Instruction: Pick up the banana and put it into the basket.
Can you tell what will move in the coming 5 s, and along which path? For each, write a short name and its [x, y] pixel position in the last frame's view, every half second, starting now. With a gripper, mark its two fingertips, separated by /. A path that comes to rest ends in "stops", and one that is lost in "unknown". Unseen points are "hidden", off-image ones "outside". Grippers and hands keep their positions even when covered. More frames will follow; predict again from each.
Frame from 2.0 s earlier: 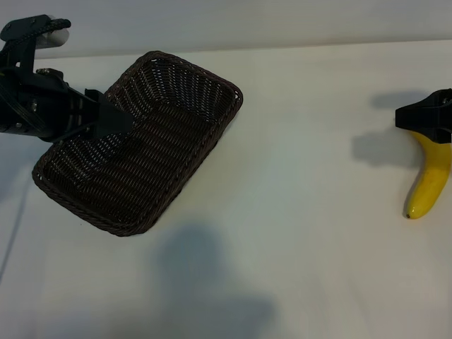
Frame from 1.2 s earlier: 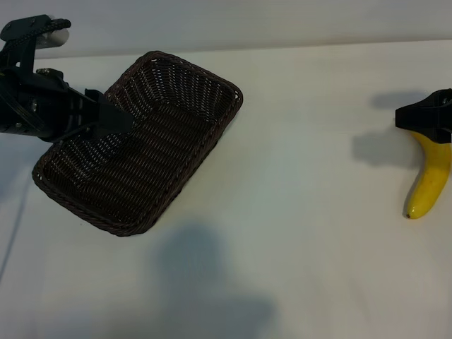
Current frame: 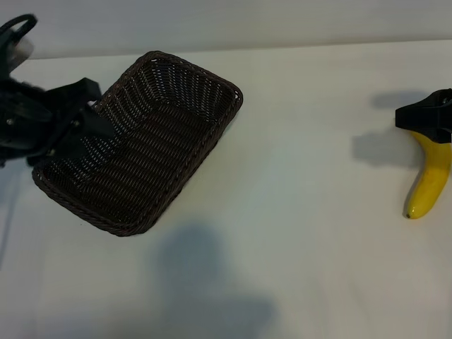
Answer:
dark brown wicker basket: [138, 143] [138, 143] [138, 143] [138, 143] [138, 143] [142, 142] [147, 139] [150, 138] [164, 121] [179, 105] [197, 107]
robot's left gripper: [83, 147]/[110, 130] [43, 179]/[71, 151] [44, 200]/[70, 175] [48, 213]/[74, 191] [56, 212]/[81, 190] [75, 221]/[96, 199] [81, 215]/[94, 200] [86, 208]/[92, 200] [89, 187]/[96, 180] [87, 127]/[96, 123] [91, 99]/[100, 96]

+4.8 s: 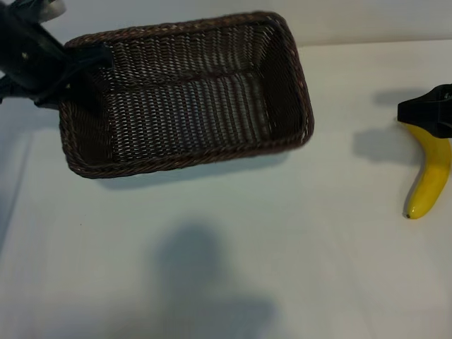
dark brown wicker basket: [186, 96] [208, 119] [230, 141] [240, 152] stops
robot's left gripper: [87, 110]/[96, 107] [105, 105]/[114, 103] [151, 140]/[159, 139] [159, 153]/[167, 151] [148, 155]/[176, 150] [129, 128]/[160, 125] [56, 110]/[90, 110] outside/[33, 99] outside outside outside

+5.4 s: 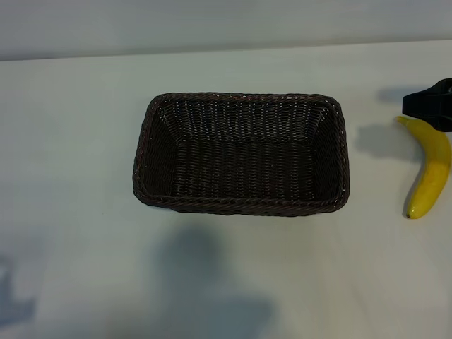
yellow banana: [431, 166] [431, 166] [431, 166] [431, 166] [434, 167] [435, 167] [439, 172] [406, 145] [361, 107] [292, 111] [260, 126]
robot's right gripper: [409, 106]/[441, 107] [407, 103]/[438, 106] [420, 109]/outside [433, 142]/outside [433, 158]/outside [432, 156]/outside [434, 167]/outside [442, 132]/outside [363, 94]/[388, 88] [279, 109]/[295, 92] [235, 117]/[240, 93]

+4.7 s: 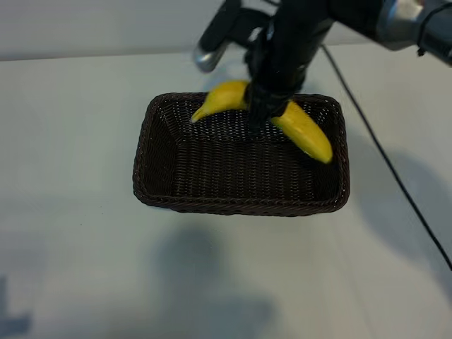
yellow banana: [266, 115] [256, 133] [248, 146] [248, 148] [249, 156] [250, 165] stops
robot's right gripper: [259, 116]/[269, 94] [235, 122]/[240, 98] [239, 153]/[243, 131] [238, 153]/[243, 131] [229, 151]/[241, 120] [238, 94]/[258, 68] [315, 47]/[347, 37] [422, 30]/outside [451, 34]/outside outside outside

